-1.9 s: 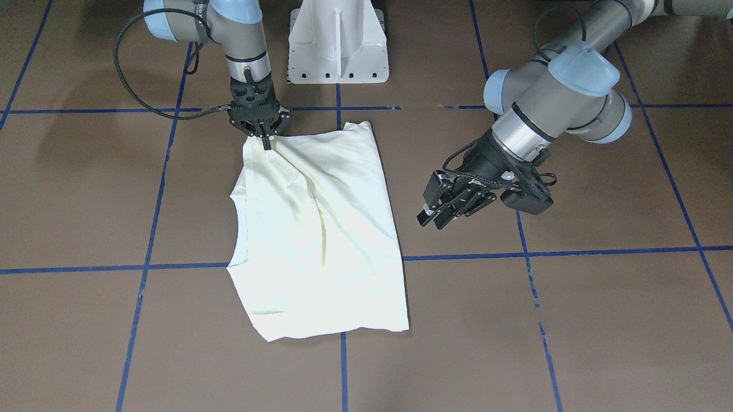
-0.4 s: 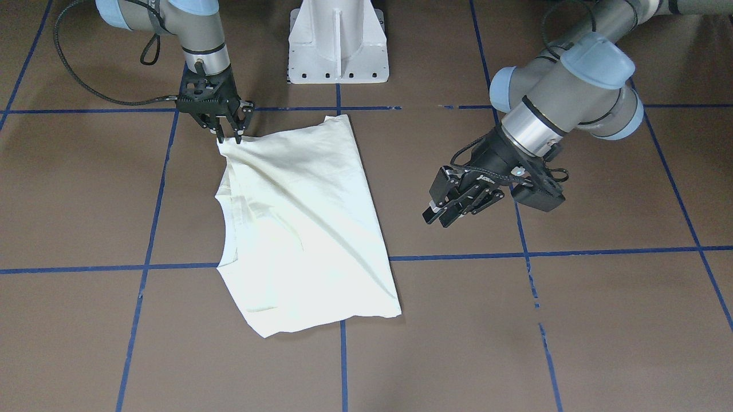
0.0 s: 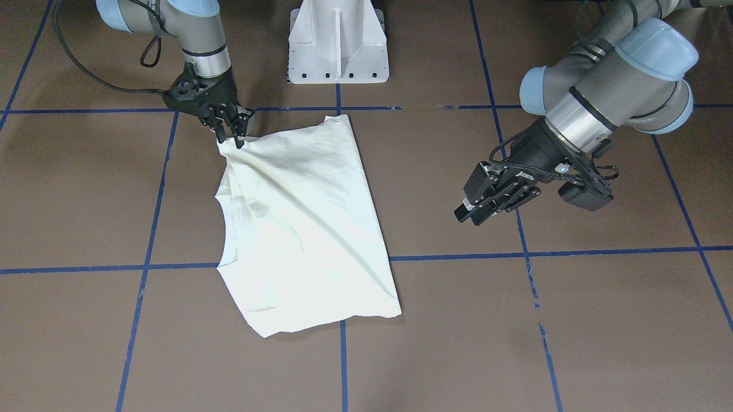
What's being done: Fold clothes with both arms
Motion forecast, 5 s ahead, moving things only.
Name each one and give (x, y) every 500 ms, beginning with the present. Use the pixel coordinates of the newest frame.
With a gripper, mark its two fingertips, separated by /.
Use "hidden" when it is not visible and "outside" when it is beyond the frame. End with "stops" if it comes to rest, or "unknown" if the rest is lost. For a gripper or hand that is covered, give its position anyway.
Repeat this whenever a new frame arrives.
robot's left gripper: (472, 223)/(457, 219) (479, 223)/(464, 220) (480, 224)/(465, 221) (479, 224)/(465, 222) (479, 225)/(465, 222) (479, 225)/(465, 223) (480, 224)/(466, 222) (461, 204)/(448, 202) (390, 150)/(377, 150) (374, 128)/(358, 128) (370, 119)/(354, 121)
robot's right gripper: (241, 148)/(224, 143) (248, 159)/(228, 149) (246, 166)/(225, 154) (245, 165)/(224, 153) (248, 162)/(227, 150) (245, 160)/(235, 154) (247, 153)/(246, 153) (253, 141)/(252, 140) (253, 131)/(252, 130) stops

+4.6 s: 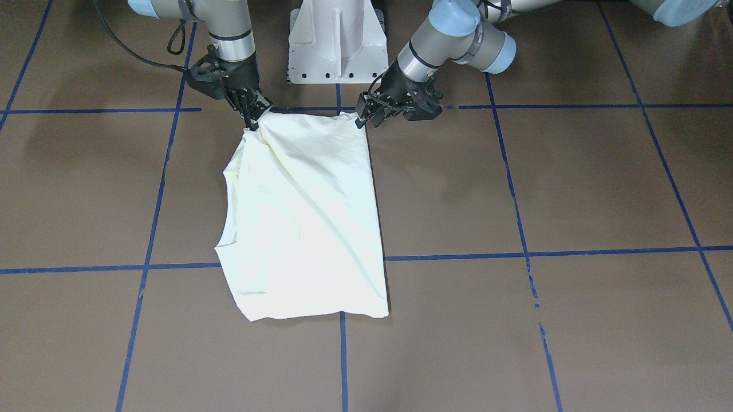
white t-shirt: (305, 219) (305, 219) (305, 219) (305, 219) (305, 218) (308, 208) (310, 210) (312, 226) (313, 242) (315, 249) (316, 251)
robot's left gripper: (372, 125)/(357, 126) (369, 119)/(354, 120) (369, 119)/(354, 120) (365, 120)/(354, 122) (357, 119)/(356, 119) (358, 98)/(357, 98) (358, 95)/(357, 95) (374, 162)/(373, 162) (371, 222)/(370, 223) (378, 258)/(377, 258) (384, 277)/(380, 278)
robot's right gripper: (254, 131)/(253, 130) (254, 131)/(253, 130) (255, 131)/(253, 130) (255, 131)/(253, 130) (254, 131)/(253, 130) (255, 127)/(253, 127) (249, 131)/(247, 130) (249, 173)/(248, 172) (260, 219)/(258, 218) (258, 238)/(256, 237) (259, 255)/(257, 253)

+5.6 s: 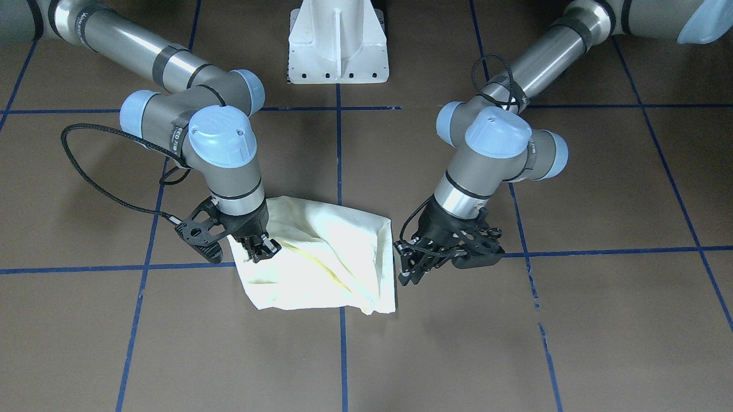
robot's left gripper: (413, 281)/(398, 283) (411, 258)/(411, 258) (397, 244)/(396, 244) (378, 241)/(378, 241) (365, 211)/(365, 211) (366, 174)/(366, 174) (358, 171)/(358, 171) (335, 191)/(334, 191) (341, 193)/(341, 193) (363, 198)/(363, 198) (360, 184)/(360, 184)
robot's right gripper: (258, 259)/(256, 258) (260, 260)/(259, 259) (261, 260)/(259, 259) (261, 260)/(259, 259) (261, 261)/(259, 259) (260, 261)/(258, 260) (266, 275)/(246, 262) (286, 269)/(248, 246) (290, 265)/(253, 244) stops

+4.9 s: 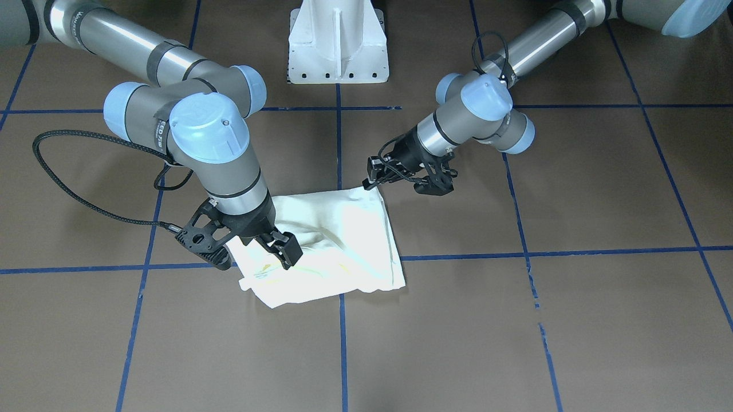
robot's left gripper: (363, 186)/(363, 186) (357, 187)/(357, 187) (369, 200)/(369, 200) (371, 199)/(371, 199) (371, 201)/(371, 201) (348, 228)/(348, 228) (317, 242)/(317, 242) (306, 259)/(306, 259) (343, 313)/(343, 313) (365, 326)/(364, 326) (455, 278)/(454, 278)
robot's right gripper: (288, 265)/(251, 243) (305, 241)/(270, 223) (301, 218)/(297, 216) (289, 261)/(289, 261) (242, 307)/(242, 307) (200, 317)/(200, 317) (155, 310)/(155, 310) (150, 307)/(150, 307) (153, 304)/(153, 304) (149, 304)/(149, 304) (76, 309)/(76, 309)

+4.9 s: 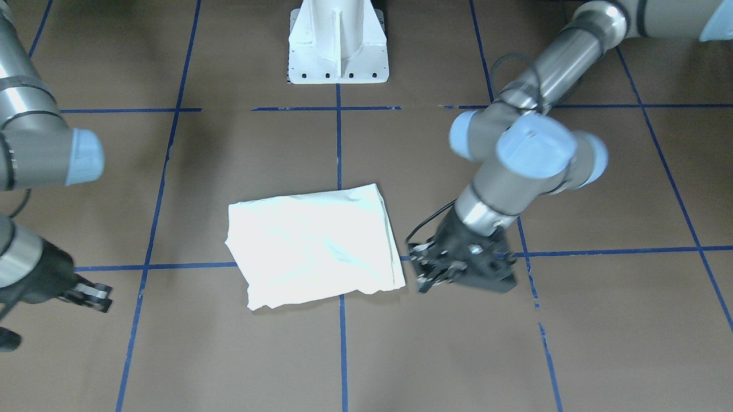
robot's left gripper: (420, 290)/(420, 290) (579, 266)/(579, 266) outside outside outside outside outside outside stops
robot's right gripper: (107, 307)/(107, 307) outside outside outside outside outside outside outside outside outside outside

